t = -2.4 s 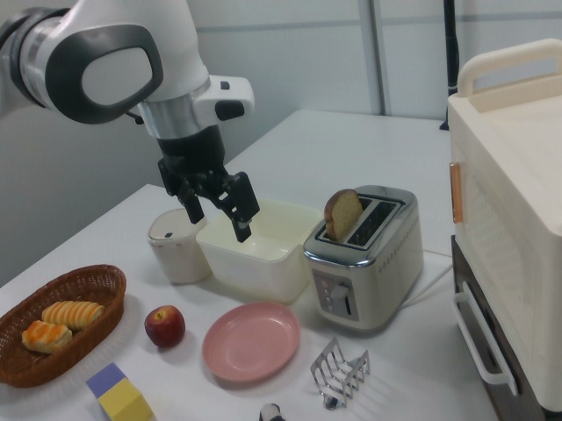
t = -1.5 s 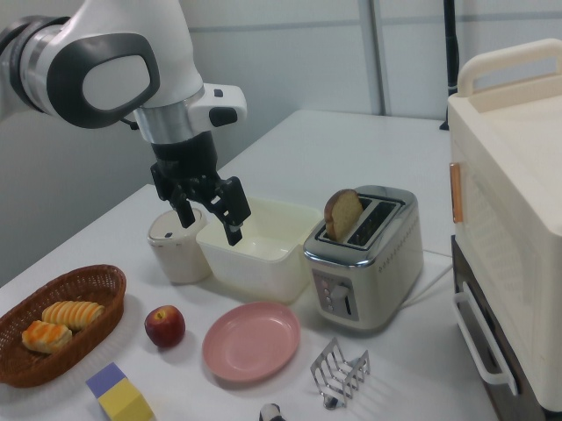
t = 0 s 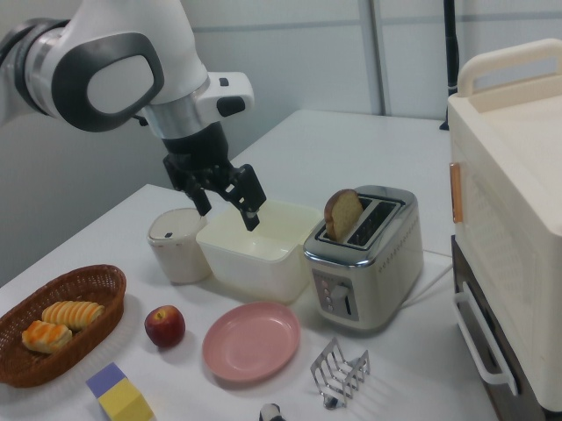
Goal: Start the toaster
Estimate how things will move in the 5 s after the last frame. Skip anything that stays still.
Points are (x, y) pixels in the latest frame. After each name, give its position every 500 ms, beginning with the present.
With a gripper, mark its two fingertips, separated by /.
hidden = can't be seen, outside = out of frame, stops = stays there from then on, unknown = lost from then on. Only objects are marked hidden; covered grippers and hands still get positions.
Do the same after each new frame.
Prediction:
gripper: (253, 226)/(210, 213) (282, 230)/(242, 215) (294, 229)/(254, 215) (292, 232)/(274, 225) (304, 228)/(304, 228) (314, 246)/(314, 246) (334, 267)/(334, 267) (334, 280)/(334, 280) (337, 294)/(337, 293) stops

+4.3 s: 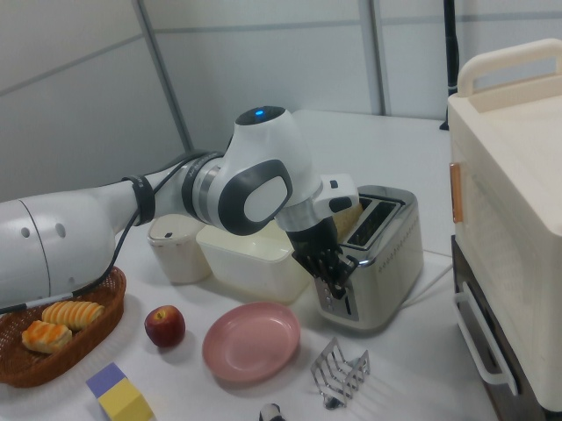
toaster lever: (339, 292) (339, 292) (339, 292) (339, 293) (339, 294) (340, 299) (341, 306) (342, 312) (342, 315) (342, 317) (341, 310)
slice of bread: (343, 217) (343, 217) (343, 217) (344, 217) (344, 219) (345, 223) (346, 230) (346, 236) (346, 237) (347, 239) (346, 232)
gripper: (341, 296)/(341, 296) (343, 294)/(343, 294) (341, 294)/(341, 294) (343, 291)/(343, 291) (340, 290)/(340, 290) (339, 299)/(338, 299) (342, 305)/(342, 304) (343, 311)/(343, 311) stops

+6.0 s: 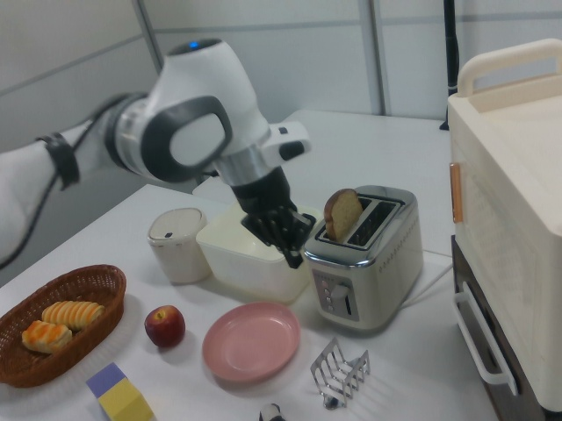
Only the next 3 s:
gripper: (299, 265)/(298, 265) (265, 240)/(264, 240) (255, 234)/(251, 233) (258, 235)/(217, 222) (260, 234)/(216, 220) (260, 234)/(216, 220) (253, 230)/(209, 217)

